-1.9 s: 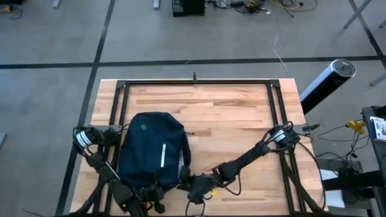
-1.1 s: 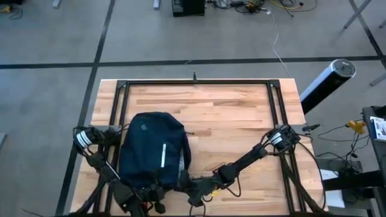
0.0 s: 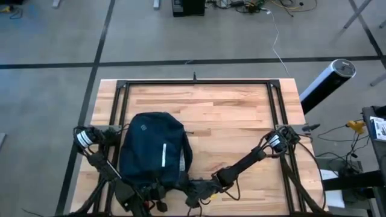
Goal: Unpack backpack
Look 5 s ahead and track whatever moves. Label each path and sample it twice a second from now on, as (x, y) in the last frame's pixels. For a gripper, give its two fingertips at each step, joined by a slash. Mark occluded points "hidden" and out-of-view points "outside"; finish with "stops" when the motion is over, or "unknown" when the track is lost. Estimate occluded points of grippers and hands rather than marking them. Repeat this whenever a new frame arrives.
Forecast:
left gripper: (171, 185)/(172, 187) (171, 186)/(171, 187) (170, 188)/(170, 189) (169, 190)/(169, 191) (167, 191)/(168, 193) (166, 193)/(166, 195) (164, 194)/(164, 196) stops
right gripper: (173, 185)/(173, 187) (174, 186)/(174, 187) (179, 182)/(179, 183) (184, 177)/(184, 179) (188, 175)/(188, 177) (186, 178)/(185, 181) (183, 181)/(183, 185) (182, 182)/(181, 188) (182, 179)/(184, 185) (182, 175)/(186, 182) (183, 174)/(185, 180)

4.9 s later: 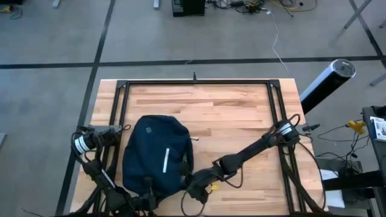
left gripper: (162, 195)/(163, 197) (162, 195)/(163, 197) (162, 195)/(163, 197) (162, 195)/(163, 197) (162, 195)/(163, 197) (162, 195)/(163, 197) (162, 195)/(163, 197) (167, 195)/(168, 197) (173, 195)/(173, 197) stops
right gripper: (182, 175)/(184, 181) (188, 170)/(190, 179) (186, 168)/(187, 179) (183, 167)/(184, 178) (181, 168)/(182, 180) (180, 170)/(182, 181) (180, 170)/(183, 180) (182, 172)/(184, 180) (184, 175)/(185, 180) (184, 178)/(184, 181) (182, 180)/(183, 183)

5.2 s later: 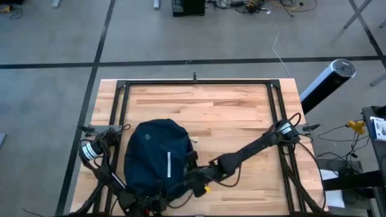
right gripper: (181, 180)/(182, 183) (180, 185)/(181, 188) (179, 187)/(179, 190) (180, 187)/(181, 189) (182, 185)/(183, 188) (180, 185)/(181, 190) (181, 183)/(182, 188) (182, 182)/(184, 186) (182, 185)/(183, 188) (183, 185)/(184, 186) (186, 170)/(187, 172)

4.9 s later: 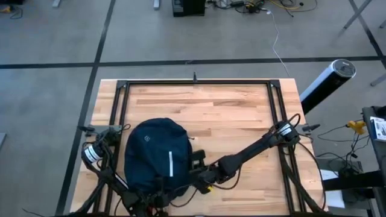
dark blue backpack: (159, 160) (157, 163) (155, 163) (154, 158) (152, 150) stops
left gripper: (173, 193)/(174, 195) (168, 199)/(169, 201) (166, 198)/(167, 201) (165, 188)/(167, 195) (167, 170)/(169, 182) (174, 160)/(174, 174) (176, 137)/(178, 152) (167, 117)/(171, 127) (157, 110)/(159, 114) (150, 109)/(150, 111) (150, 113)/(150, 115)
right gripper: (187, 175)/(188, 177) (185, 148)/(185, 150) (183, 143)/(184, 146) (189, 140)/(190, 148) (202, 140)/(202, 153) (210, 144)/(211, 158) (219, 141)/(221, 152) (232, 129)/(232, 137) (240, 126)/(240, 128) (247, 122)/(247, 124) (245, 127)/(245, 128)

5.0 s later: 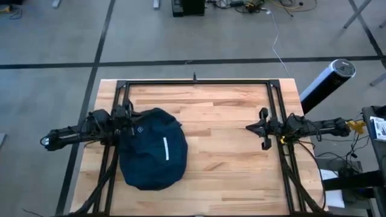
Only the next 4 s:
left gripper: (150, 113)/(150, 115) (153, 123)/(153, 124) (154, 123)/(154, 125) (155, 125)/(155, 126) stops
right gripper: (245, 127)/(245, 128) (244, 133)/(244, 134) (242, 135)/(242, 136) stops

